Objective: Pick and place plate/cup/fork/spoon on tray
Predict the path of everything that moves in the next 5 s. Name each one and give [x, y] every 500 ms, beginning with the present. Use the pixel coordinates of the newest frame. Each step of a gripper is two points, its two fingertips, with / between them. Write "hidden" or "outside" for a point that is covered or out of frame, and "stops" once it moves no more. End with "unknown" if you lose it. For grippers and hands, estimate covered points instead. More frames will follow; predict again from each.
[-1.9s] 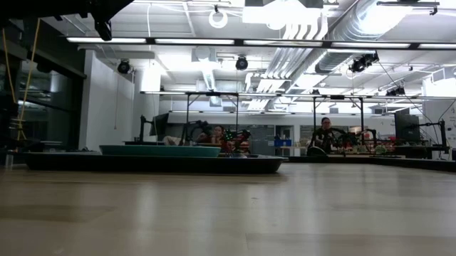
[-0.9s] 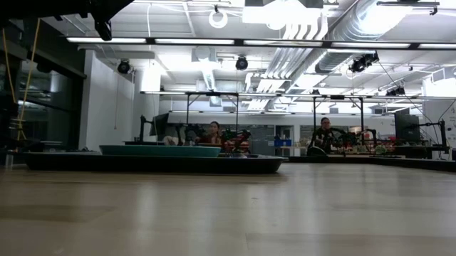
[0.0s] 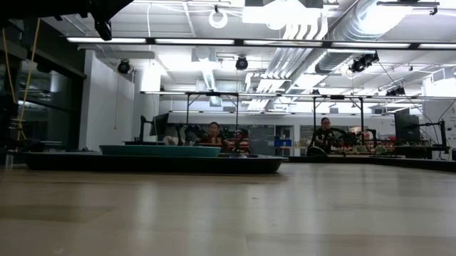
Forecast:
blue translucent cup: hidden hidden hidden hidden hidden hidden hidden hidden hidden [299, 57] [233, 43]
left gripper: [134, 0]/[123, 0] [133, 0]/[122, 0] [132, 0]/[121, 0] [139, 4]/[125, 0] [147, 8]/[130, 0] [148, 8]/[133, 0] [148, 8]/[133, 0] [148, 8]/[133, 0] [149, 8]/[135, 0] [149, 9]/[139, 0] [160, 2]/[148, 0]
right gripper: outside outside outside outside outside outside outside outside outside [294, 34]/[298, 34] [234, 11]/[239, 12]

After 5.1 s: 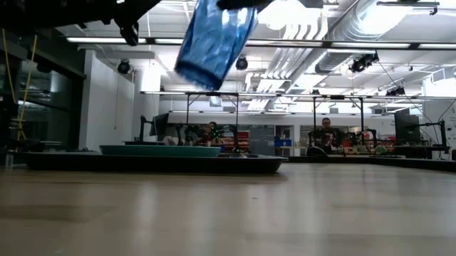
blue translucent cup: [216, 40] [210, 115] [216, 118] [217, 119] [221, 124] stops
left gripper: [162, 0]/[150, 0] outside outside outside outside outside outside outside outside [200, 30]/[196, 23] [212, 73]/[212, 64]
right gripper: [219, 5]/[224, 6] [210, 87]/[215, 87] [215, 89]/[220, 89] [217, 89]/[222, 89] [218, 92]/[223, 91] [219, 94]/[225, 92] [227, 91]/[232, 87] [247, 66]/[250, 63] [271, 33]/[275, 34] [286, 30]/[290, 32] [282, 33]/[287, 36]

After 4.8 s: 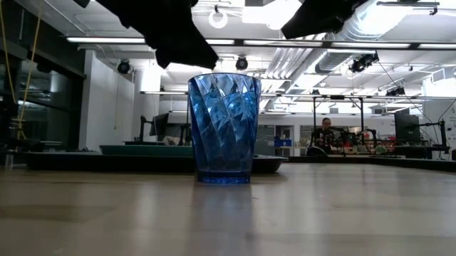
blue translucent cup: [224, 127] [216, 125] [208, 123] [213, 126] [217, 127] [215, 126] [209, 125] [190, 95] [159, 63] [134, 97] [118, 123]
left gripper: [213, 68]/[217, 58] [211, 82]/[204, 74] [208, 96]/[191, 91] [208, 76]/[204, 68] [212, 81]/[203, 73] [213, 100]/[192, 96] [208, 100]/[193, 97] [192, 74]/[182, 73] [159, 47]/[150, 48] [130, 81]/[124, 81] [113, 106]/[109, 106]

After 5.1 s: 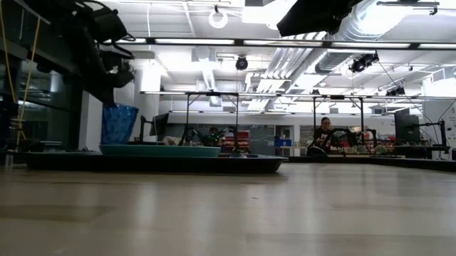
left gripper: [113, 109]/[109, 109] [112, 114]/[108, 114] [112, 119]/[107, 119] [115, 118]/[107, 118] [125, 105]/[111, 106] [147, 61]/[138, 68] [161, 22]/[155, 31] [146, 2]/[135, 0] [134, 14]/[126, 12] [121, 26]/[116, 24] [109, 38]/[107, 36]
right gripper: [279, 30]/[283, 34] [279, 30]/[283, 34] [279, 30]/[283, 34] [279, 30]/[283, 34] [279, 30]/[283, 34] [279, 30]/[283, 34] [279, 30]/[283, 34] [279, 30]/[283, 34] [287, 29]/[291, 32] [296, 28]/[300, 31] [305, 26]/[309, 29]

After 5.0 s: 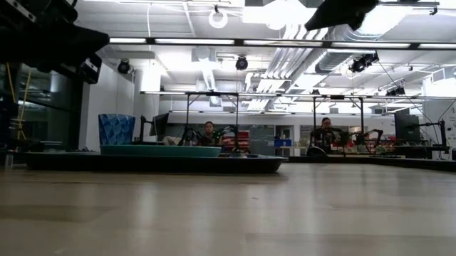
left gripper: [109, 38]/[107, 36] [109, 41]/[107, 38] [109, 43]/[107, 40] [109, 43]/[107, 40] [109, 43]/[107, 40] [109, 43]/[107, 40] [109, 43]/[107, 40] [107, 29]/[105, 26] [109, 23]/[107, 20] [113, 29]/[111, 26] [117, 33]/[115, 31]
right gripper: [305, 26]/[309, 29] [322, 37]/[325, 40] [335, 47]/[338, 50] [345, 50]/[347, 53] [356, 56]/[359, 58] [359, 60]/[362, 62] stops

